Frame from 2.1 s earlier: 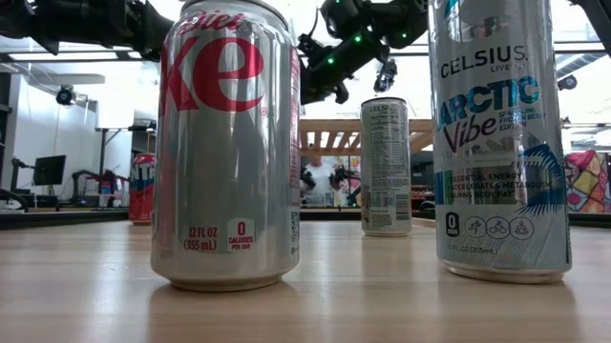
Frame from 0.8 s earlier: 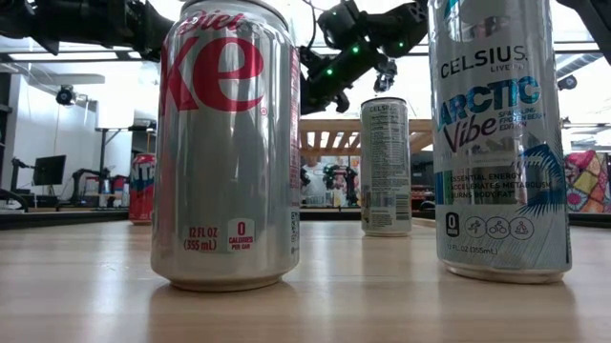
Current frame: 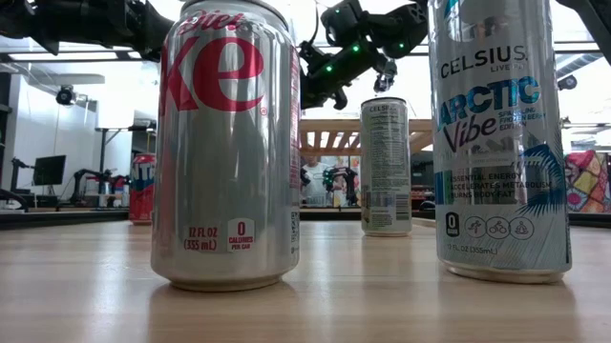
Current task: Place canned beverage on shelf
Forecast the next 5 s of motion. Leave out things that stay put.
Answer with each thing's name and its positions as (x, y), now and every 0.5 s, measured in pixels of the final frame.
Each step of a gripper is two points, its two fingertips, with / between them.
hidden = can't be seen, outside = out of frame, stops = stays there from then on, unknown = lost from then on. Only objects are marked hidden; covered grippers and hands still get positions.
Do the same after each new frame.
robot's left gripper: (198, 32)/(197, 31) (198, 32)/(197, 31) (198, 31)/(197, 30) (194, 1)/outside outside (227, 9)/(224, 5) (230, 30)/(228, 27) (239, 19)/(237, 16) (241, 13)/(240, 10) (242, 11)/(240, 9) (243, 7)/(241, 5)
robot's right gripper: (287, 108)/(287, 108) (289, 108)/(289, 108) (280, 97)/(280, 97) (289, 29)/(289, 29) outside (379, 30)/(379, 31) (432, 46)/(432, 46) outside outside outside outside

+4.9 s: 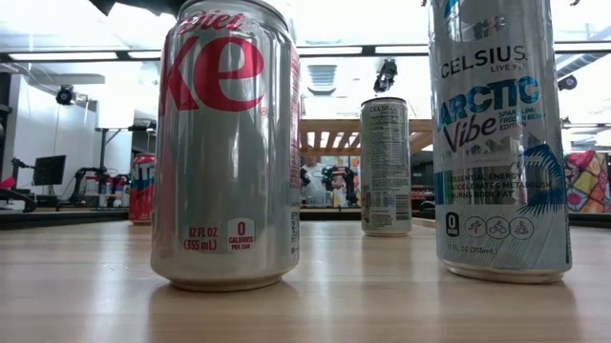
Celsius Arctic Vibe can: (498, 131) (498, 131) (498, 131) (493, 131) (449, 106) (363, 25) (358, 47) (350, 51) (339, 42) (326, 34) (318, 28)
robot's left gripper: (243, 9)/(241, 6) (244, 5)/(242, 3) (245, 5)/(243, 2) (245, 5)/(243, 2) (244, 5)/(242, 2) (242, 1)/outside outside outside (290, 26)/(288, 17) (310, 48)/(311, 34) (311, 46)/(312, 35)
robot's right gripper: outside outside/(463, 1) outside/(460, 29) (516, 10)/(463, 77) (473, 15)/(452, 68) outside (349, 23)/(356, 39) (356, 33)/(361, 46) (347, 3)/(348, 21) outside/(334, 8) outside/(328, 2)

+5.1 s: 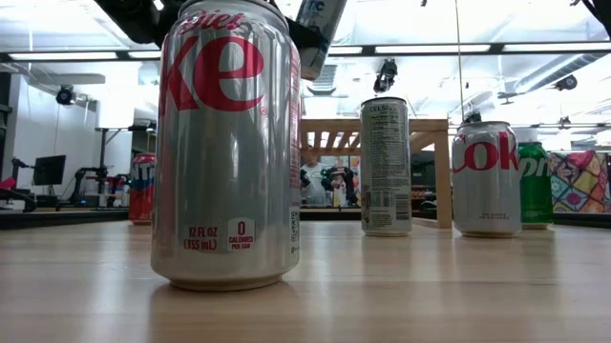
Celsius Arctic Vibe can: (316, 27) (281, 13) hidden hidden hidden (254, 2) (271, 6) (273, 10) (271, 10) (274, 10) (305, 19)
robot's left gripper: (311, 44)/(311, 33) (273, 0)/outside outside outside outside (255, 1)/outside (274, 3)/outside (275, 8)/outside (275, 22)/(280, 8) (273, 22)/(280, 0) (245, 0)/outside
robot's right gripper: outside/(325, 1) outside outside outside outside outside outside outside outside outside outside/(304, 12)

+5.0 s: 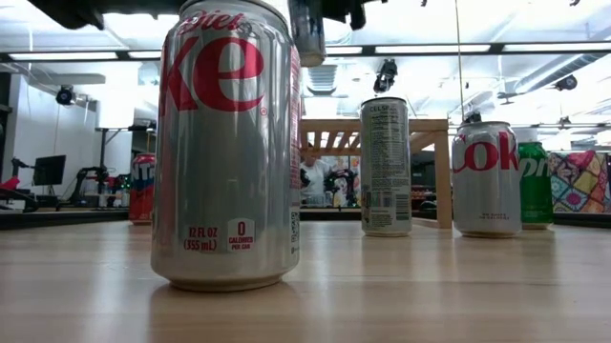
Celsius Arctic Vibe can: (305, 19) (326, 50) (348, 57) (350, 64) (353, 70) (354, 74) (355, 77) stops
robot's left gripper: (245, 0)/outside outside (219, 2)/outside stops
robot's right gripper: outside/(304, 12) (318, 30)/(326, 44) (337, 41)/(344, 53) (338, 48)/(345, 58) (341, 54)/(350, 63) (341, 55)/(351, 64) (342, 59)/(352, 68) (342, 60)/(352, 69) (342, 62)/(353, 72) stops

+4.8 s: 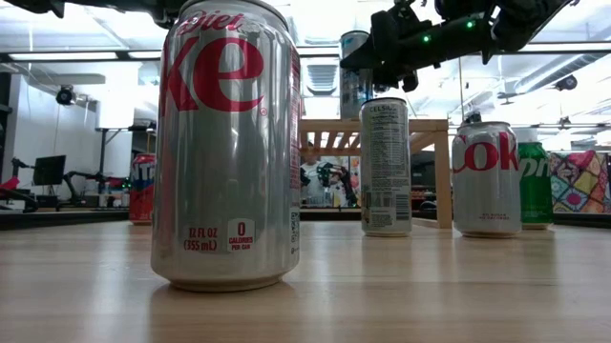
robot's right gripper: (341, 65)/(354, 77) (344, 43)/(357, 56) outside/(356, 10) outside/(355, 13) (376, 59)/(376, 59) (364, 68)/(364, 68) (364, 83)/(364, 83) (350, 76)/(350, 76) (347, 89)/(347, 89) (352, 92)/(352, 92) (350, 94)/(350, 94)

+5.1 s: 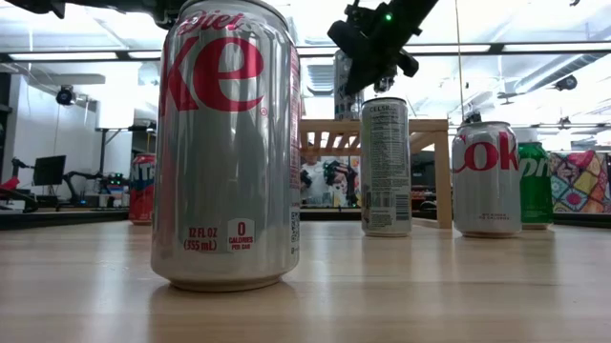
robot's right gripper: (345, 93)/(346, 93) (337, 99)/(337, 99) (339, 92)/(339, 92) (359, 98)/(359, 98) (361, 101)/(361, 101) (350, 106)/(350, 106) (347, 108)/(347, 108) (331, 102)/(331, 102) (335, 100)/(335, 100) (334, 91)/(334, 91) (351, 101)/(351, 101)

